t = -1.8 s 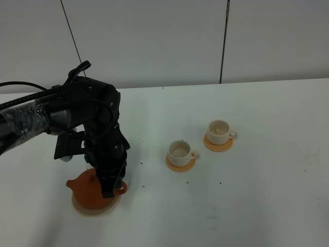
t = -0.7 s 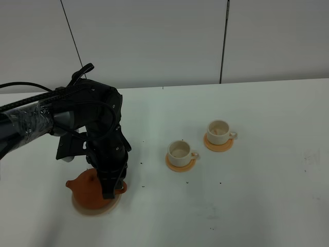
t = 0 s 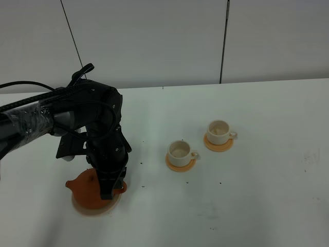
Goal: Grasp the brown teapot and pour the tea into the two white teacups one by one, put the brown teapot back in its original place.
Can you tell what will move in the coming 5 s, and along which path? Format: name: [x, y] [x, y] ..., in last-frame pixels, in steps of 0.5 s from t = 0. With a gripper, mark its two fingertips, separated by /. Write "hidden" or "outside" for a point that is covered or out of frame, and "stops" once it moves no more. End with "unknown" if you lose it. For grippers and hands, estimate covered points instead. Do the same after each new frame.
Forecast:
brown teapot: [93, 189] [88, 188] [84, 188] [82, 182] [82, 171] [82, 166] [82, 163] [81, 161] [80, 157] [79, 152] [84, 148]
black robot gripper: [118, 189]/[120, 185] [114, 190]/[116, 186] [109, 190]/[112, 186] [106, 184]/[109, 180] [105, 174]/[108, 171] [104, 171]/[107, 168] [102, 170]/[106, 167] [100, 169]/[104, 166] [98, 167]/[102, 165] [94, 165]/[99, 163] [92, 164]/[98, 163]

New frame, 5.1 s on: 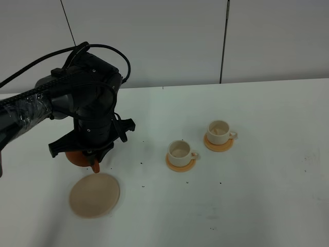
brown teapot: [84, 148] [92, 147] [102, 147] [116, 152] [117, 153] [120, 154] [121, 155] [124, 158] [127, 158] [132, 146] [139, 135]
black robot gripper: [92, 164]/[98, 163] [93, 164]/[99, 163] [96, 164]/[103, 165] [104, 168]/[112, 168] [104, 168]/[112, 169] [104, 168]/[112, 170] [104, 168]/[111, 170] [103, 168]/[110, 171] [104, 165]/[108, 169] [106, 149]/[109, 153] [114, 134]/[115, 138]

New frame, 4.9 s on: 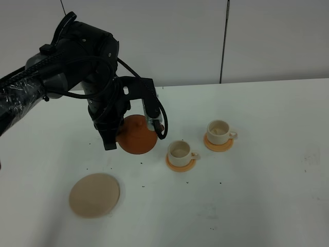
brown teapot: [137, 134] [144, 136] [153, 124] [164, 115] [175, 113] [185, 109] [188, 107] [188, 107] [187, 106] [189, 108] [192, 111]
black robot gripper: [112, 134]/[113, 138] [120, 135]/[121, 140] [130, 124]/[130, 128] [141, 114]/[142, 118] [153, 111]/[153, 114] [163, 107]/[163, 111] [165, 105]/[166, 109] [166, 103]/[166, 106] [166, 101]/[166, 104] [169, 102]/[169, 105] [172, 103]/[172, 107]

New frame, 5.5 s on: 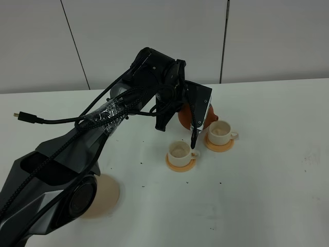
brown teapot: [195, 114] [193, 111] [193, 108] [194, 107] [194, 107] [193, 108] [193, 108] [192, 106] [191, 104] [191, 103] [194, 102]
black robot gripper: [176, 105]/[176, 109] [173, 103]/[173, 106] [173, 100]/[173, 103] [174, 98]/[174, 102] [174, 97]/[174, 101] [174, 96]/[174, 100] [174, 94]/[174, 98] [174, 92]/[174, 96] [173, 89]/[173, 93] [174, 89]/[174, 92] [177, 88]/[177, 92]

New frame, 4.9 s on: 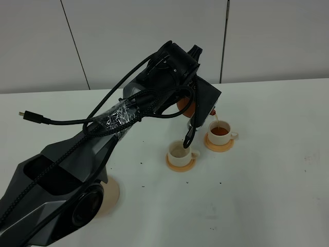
brown teapot: [194, 102] [195, 102] [195, 102] [195, 102] [198, 103] [197, 106] [193, 108] [182, 107] [179, 105] [182, 106] [181, 98]
black robot gripper: [177, 88]/[177, 92] [177, 88]/[177, 91] [177, 88]/[177, 91] [178, 87]/[178, 91] [180, 89]/[180, 92] [178, 93]/[178, 96] [172, 99]/[173, 102] [160, 103]/[161, 106] [158, 104]/[160, 108] [161, 106]/[163, 109] [159, 98]/[161, 101]

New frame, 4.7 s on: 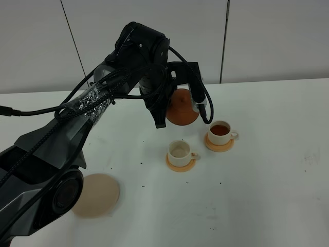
brown teapot: [183, 107] [180, 93] [160, 107] [146, 116] [145, 122] [146, 130] [150, 126] [150, 124] [155, 125] stops
black robot gripper: [162, 106]/[163, 110] [158, 93]/[159, 96] [137, 104]/[138, 108] [122, 110]/[123, 114] [121, 114]/[122, 118] [123, 120]/[124, 124] [128, 116]/[128, 120] [128, 113]/[129, 117] [134, 111]/[134, 116] [132, 109]/[132, 113] [134, 108]/[134, 112]

